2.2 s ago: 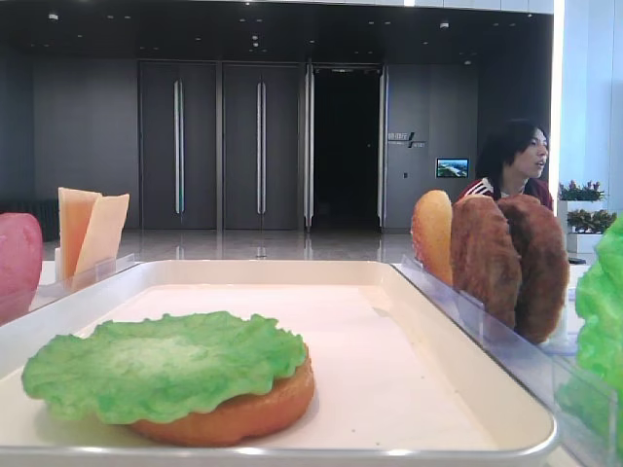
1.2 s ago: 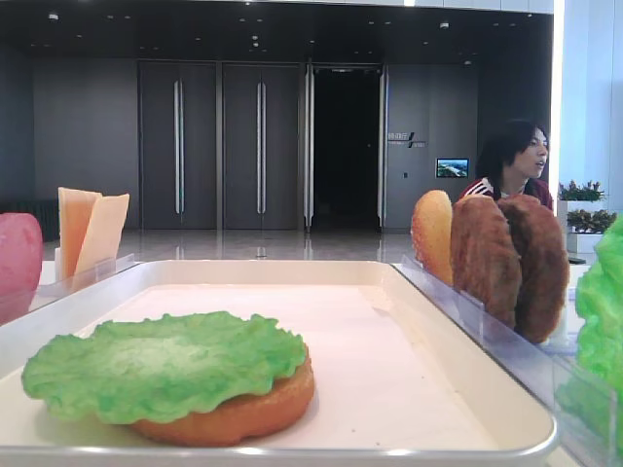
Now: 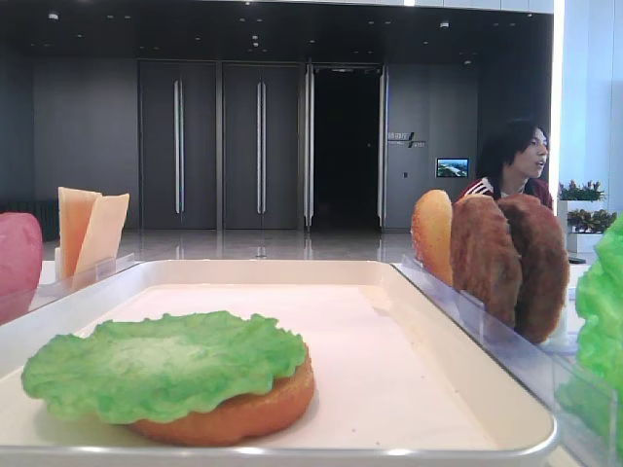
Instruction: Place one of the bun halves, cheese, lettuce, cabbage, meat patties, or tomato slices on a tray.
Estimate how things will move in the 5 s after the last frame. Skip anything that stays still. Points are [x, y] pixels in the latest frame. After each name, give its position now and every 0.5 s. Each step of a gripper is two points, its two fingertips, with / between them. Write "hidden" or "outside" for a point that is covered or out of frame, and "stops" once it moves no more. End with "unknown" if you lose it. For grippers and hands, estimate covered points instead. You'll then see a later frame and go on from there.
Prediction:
robot's left gripper: outside outside outside outside outside outside outside/[55, 158] outside/[66, 194] outside/[67, 227] outside/[66, 257] outside/[55, 258]

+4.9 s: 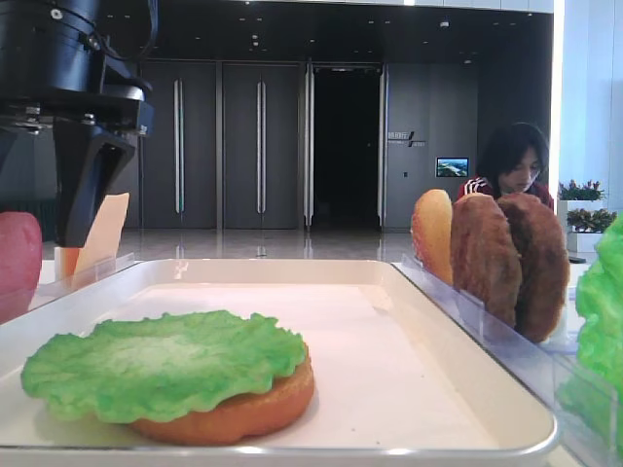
red tomato slice: [5, 271] [6, 271] [8, 270] [10, 260] [17, 233] [43, 190] [99, 131] [143, 134] [170, 202] [197, 236] [211, 261]
robot's left gripper: outside/[60, 258] outside/[30, 255] [1, 251]/[11, 252] [6, 252]/[15, 253] [5, 218]/[15, 219] [21, 158]/[31, 158] [77, 103]/[87, 100] [115, 103]/[126, 95] [136, 174]/[147, 165] [184, 193]/[194, 183] [191, 220]/[201, 210]

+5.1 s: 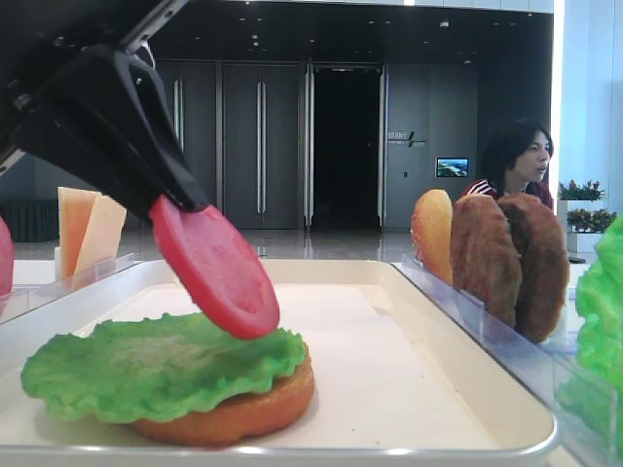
red tomato slice: [214, 267] [220, 278] [220, 292] [209, 309] [195, 327] [182, 344] stops
robot's left gripper: [191, 230]/[201, 221] [198, 244]/[208, 235] [196, 262]/[207, 252] [159, 293]/[232, 231] [105, 294]/[211, 216] [13, 227]/[124, 170] outside/[11, 99] outside outside outside outside

